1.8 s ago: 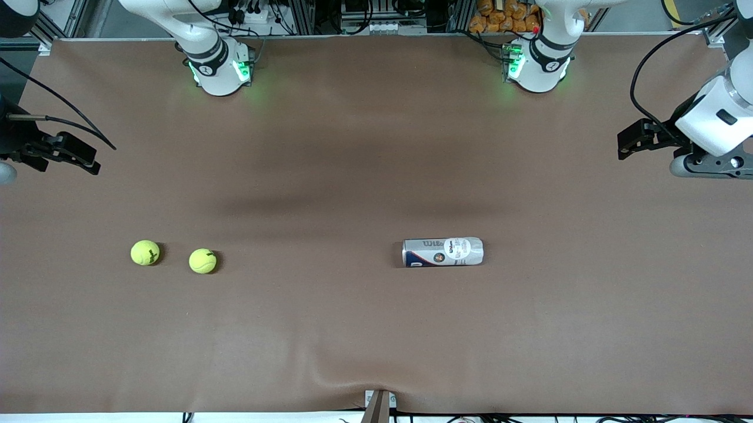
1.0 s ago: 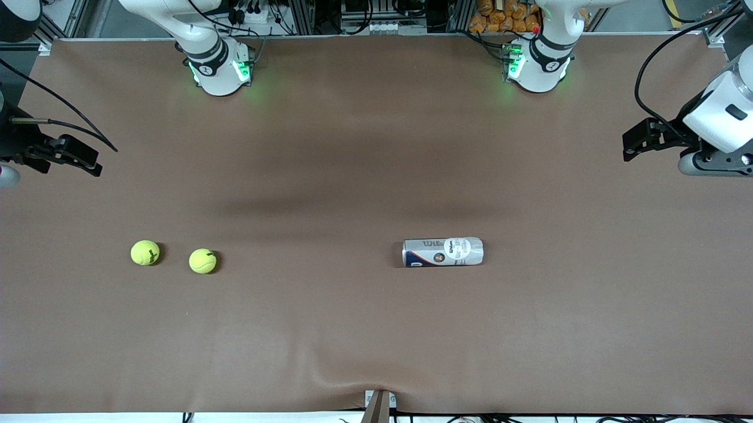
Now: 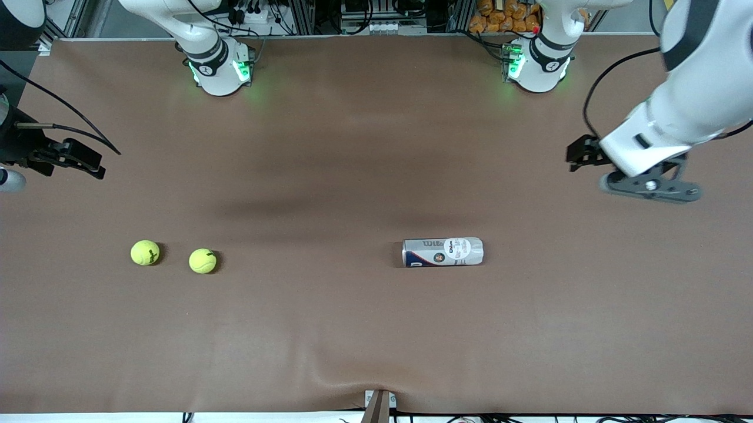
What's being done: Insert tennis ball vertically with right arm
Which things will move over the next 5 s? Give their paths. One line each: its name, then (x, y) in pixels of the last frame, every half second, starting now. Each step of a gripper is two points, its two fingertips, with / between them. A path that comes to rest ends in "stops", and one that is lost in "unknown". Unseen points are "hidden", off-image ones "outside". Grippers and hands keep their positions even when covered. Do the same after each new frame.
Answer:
robot's left gripper: (572, 169)/(621, 176) (486, 189)/(527, 204) (437, 213)/(464, 239) (439, 226)/(454, 257) (445, 230)/(455, 261) (444, 230)/(450, 261) (447, 234)/(451, 264) (446, 238)/(448, 268) (447, 241)/(449, 270) stops
robot's right gripper: (55, 172)/(102, 175) (59, 173)/(106, 175) (84, 190)/(128, 192) (111, 213)/(152, 214) (149, 238)/(185, 238) (172, 245)/(204, 246) (182, 253)/(213, 255) (187, 257)/(217, 258) (189, 259)/(218, 260) (193, 259)/(214, 260) (181, 257)/(203, 258)

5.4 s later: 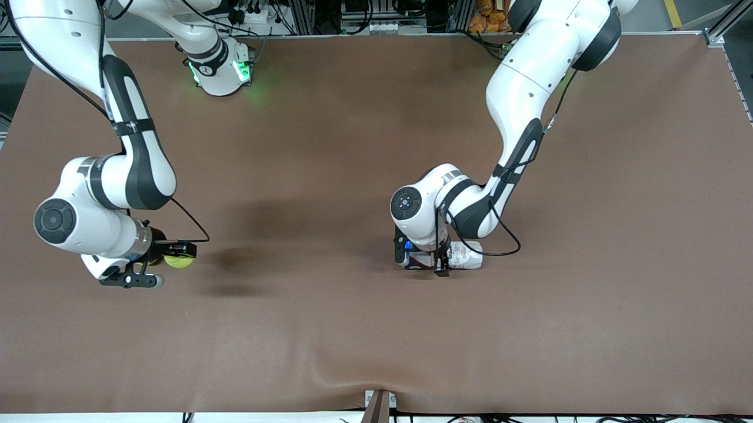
yellow tennis ball: (179, 254) (171, 254) (165, 254) (165, 254) (165, 254) (165, 254) (167, 253) (188, 248) (208, 242) (241, 235) (284, 226)
white and blue tennis ball can: (442, 255) (414, 250) (385, 247) (355, 250) (330, 246) (315, 240) (315, 235) (320, 238) (325, 241) stops
robot's left gripper: (447, 246)/(448, 268) (424, 238)/(425, 261) (387, 240)/(390, 264) (354, 247)/(361, 271) (324, 241)/(335, 264) (310, 243)/(322, 264) (306, 238)/(320, 259) (314, 242)/(328, 262) stops
robot's right gripper: (170, 253)/(193, 253) (162, 254)/(186, 255) (155, 253)/(180, 253) (156, 253)/(180, 253) (155, 253)/(180, 253) (155, 253)/(180, 253) (157, 253)/(181, 253) (171, 251)/(195, 252) (188, 241)/(214, 245) (235, 229)/(260, 235) (282, 211)/(306, 220)

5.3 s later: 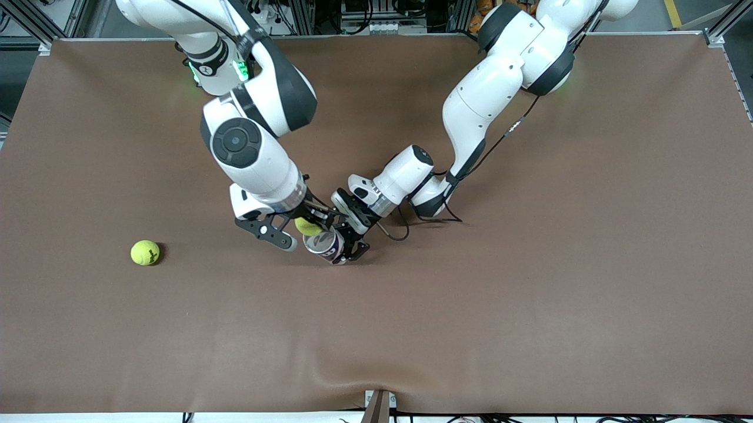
yellow tennis ball: (309, 221) (313, 229) (316, 236) (320, 239) (324, 242) stops
robot's right gripper: (300, 214)/(323, 224) (312, 222)/(333, 234) (308, 225)/(330, 238) (309, 225)/(330, 238) (305, 221)/(335, 239) (279, 227)/(311, 244) (208, 242)/(241, 255) (141, 248)/(178, 254) (112, 260)/(149, 260) (122, 261)/(156, 259) (127, 255)/(159, 254)

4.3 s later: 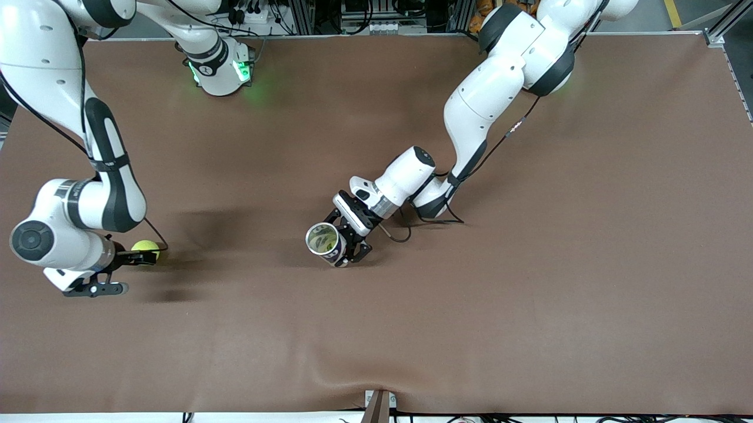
yellow tennis ball: (145, 253) (145, 253) (144, 254) (144, 255) (139, 257) (172, 249) (230, 237) (266, 235) (297, 234) (319, 234) (320, 238)
robot's right gripper: (115, 263)/(150, 261) (124, 259)/(157, 258) (130, 252)/(162, 250) (133, 254)/(156, 253) (124, 258)/(150, 257) (158, 245)/(183, 250) (224, 231)/(248, 242) (282, 218)/(304, 231) (311, 225)/(331, 240) stops

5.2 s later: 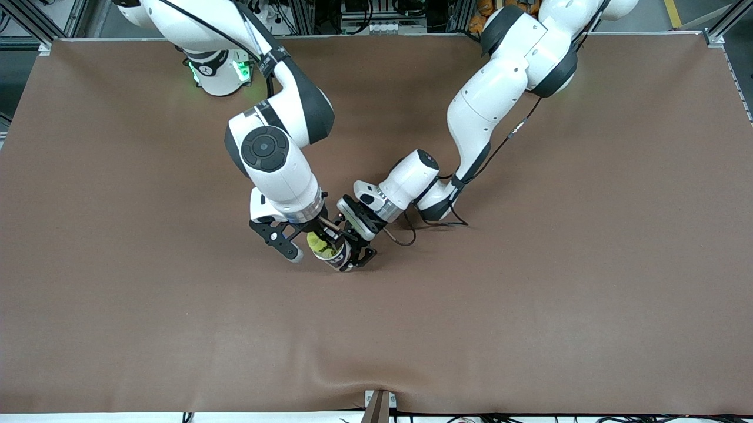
yellow tennis ball: (320, 240) (329, 249) (333, 248) (337, 248) stops
robot's left gripper: (324, 250)/(340, 271) (325, 251)/(342, 272) (325, 249)/(346, 274) (330, 245)/(349, 270) (339, 239)/(358, 263) (350, 227)/(370, 251) (359, 225)/(380, 249) (362, 230)/(385, 255) (363, 244)/(388, 270) (390, 247)/(418, 274) (442, 238)/(477, 265)
robot's right gripper: (315, 230)/(334, 245) (311, 228)/(338, 249) (291, 224)/(319, 247) (197, 215)/(231, 236) (106, 209)/(143, 227) (25, 191)/(67, 203) (14, 169)/(58, 179) (34, 173)/(77, 182) (50, 165)/(93, 172) stops

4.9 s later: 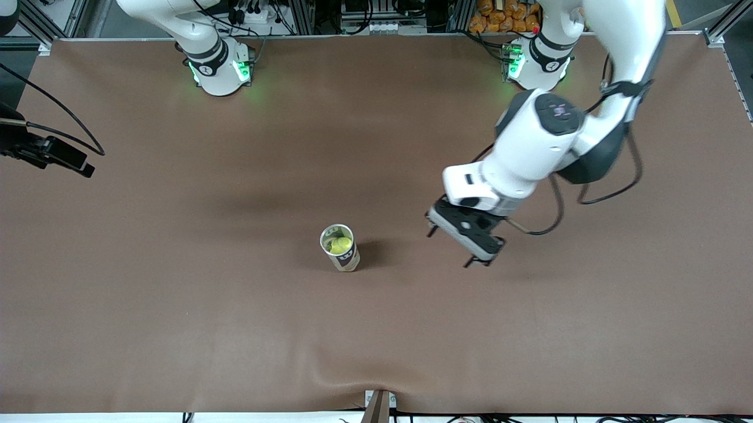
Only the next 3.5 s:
robot's left gripper: (434, 238)/(468, 265) (486, 240)/(527, 261) (547, 206)/(596, 217) (627, 182)/(680, 184) (652, 152)/(706, 150) (650, 146)/(702, 143) stops

